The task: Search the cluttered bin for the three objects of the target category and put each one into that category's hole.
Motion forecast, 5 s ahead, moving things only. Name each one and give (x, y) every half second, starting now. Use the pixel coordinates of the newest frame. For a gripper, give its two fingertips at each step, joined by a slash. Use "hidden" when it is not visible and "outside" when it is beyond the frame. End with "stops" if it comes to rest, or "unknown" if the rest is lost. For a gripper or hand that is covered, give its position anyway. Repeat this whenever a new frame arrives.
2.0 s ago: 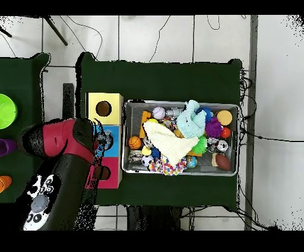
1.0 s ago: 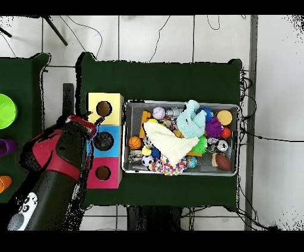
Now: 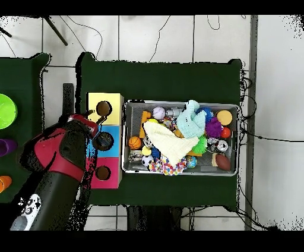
gripper: (97, 112)/(106, 116) (109, 110)/(118, 116) (118, 108)/(128, 115) (119, 108)/(129, 115) (129, 113)/(139, 119) (143, 116)/(153, 122) (154, 114)/(164, 120) (153, 109)/(163, 114) (149, 105)/(159, 111) (154, 110)/(164, 116) (156, 109)/(166, 114)

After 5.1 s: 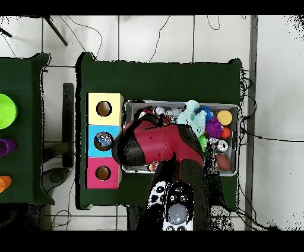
gripper: (156, 109)/(166, 114) (143, 108)/(153, 112) (150, 104)/(161, 109) (153, 99)/(163, 104) (149, 102)/(159, 107) (141, 102)/(151, 106) (141, 103)/(151, 107) (145, 103)/(156, 107) (159, 107)/(169, 113) (176, 111)/(186, 117) (179, 115)/(189, 120)

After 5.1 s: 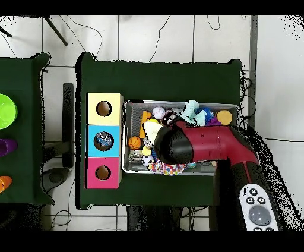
gripper: (178, 115)/(188, 120) (178, 111)/(187, 116) (184, 114)/(194, 119) (187, 121)/(196, 126) (187, 124)/(196, 128) (182, 134)/(191, 138) (183, 140)/(192, 145) (179, 146)/(189, 150) (173, 150)/(182, 154) (169, 153)/(178, 156) (167, 156)/(176, 160)

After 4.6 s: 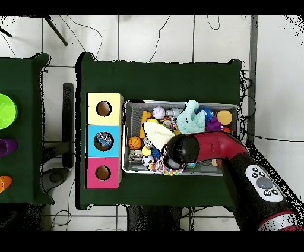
cream cloth: (170, 143) (167, 144) (165, 144) (164, 142) (160, 139) (155, 134) (152, 131) (151, 129) stops
polka-dot cloth: (168, 165) (167, 165) (165, 163) (165, 161) (163, 158) (160, 155) (158, 154) stops
long orange block: (144, 125) (144, 125) (144, 125) (144, 124) (142, 122) (139, 120) stops
yellow tennis ball: (152, 125) (152, 125) (152, 125) (152, 124) (151, 123) (149, 120) (149, 119) stops
gripper: (169, 153)/(177, 157) (167, 157)/(176, 161) (167, 157)/(176, 159) (167, 155)/(176, 158) (164, 149)/(172, 151) (157, 143)/(166, 144) (154, 140)/(163, 141) (152, 140)/(161, 140) stops

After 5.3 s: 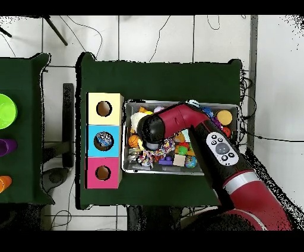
gripper: (153, 138)/(162, 139) (154, 138)/(163, 140) (160, 133)/(169, 135) (158, 129)/(167, 131) (150, 129)/(159, 130) (146, 129)/(156, 130) (147, 128)/(156, 129) (149, 128)/(159, 129) (151, 128)/(160, 129) stops

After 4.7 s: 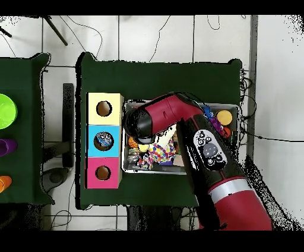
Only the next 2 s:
gripper: (152, 128)/(162, 129) (155, 128)/(164, 130) (164, 128)/(173, 130) (173, 128)/(182, 130) (177, 127)/(186, 130)

